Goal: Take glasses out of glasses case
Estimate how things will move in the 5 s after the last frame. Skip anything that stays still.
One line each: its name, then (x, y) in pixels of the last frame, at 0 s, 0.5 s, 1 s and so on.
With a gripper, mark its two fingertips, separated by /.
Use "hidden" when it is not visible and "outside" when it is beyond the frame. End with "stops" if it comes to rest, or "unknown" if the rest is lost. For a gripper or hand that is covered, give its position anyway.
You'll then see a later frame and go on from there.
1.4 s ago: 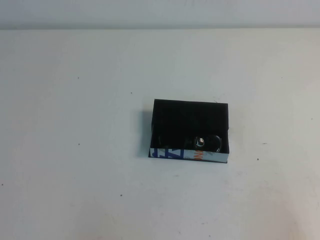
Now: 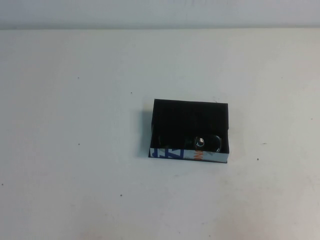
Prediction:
black-framed glasses: (190, 143) (190, 143) (190, 143) (191, 146) (191, 149) (191, 149) (193, 141) (213, 122) (282, 154) (282, 168) (277, 168)
robot's right gripper: outside outside (275, 116)/(275, 116) (209, 116)/(210, 113) (192, 148)/(192, 134) (190, 151)/(191, 138) (191, 150)/(192, 144) (204, 107)/(206, 104) (298, 151)/(303, 151) (284, 166)/(290, 167) (283, 146)/(299, 148)

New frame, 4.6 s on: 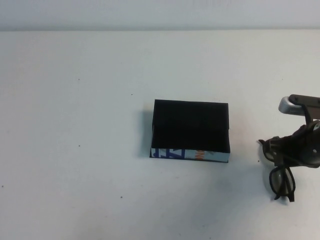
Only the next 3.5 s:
robot's right gripper: (281, 167)/(290, 168) (293, 132)/(308, 134) outside outside outside outside stops

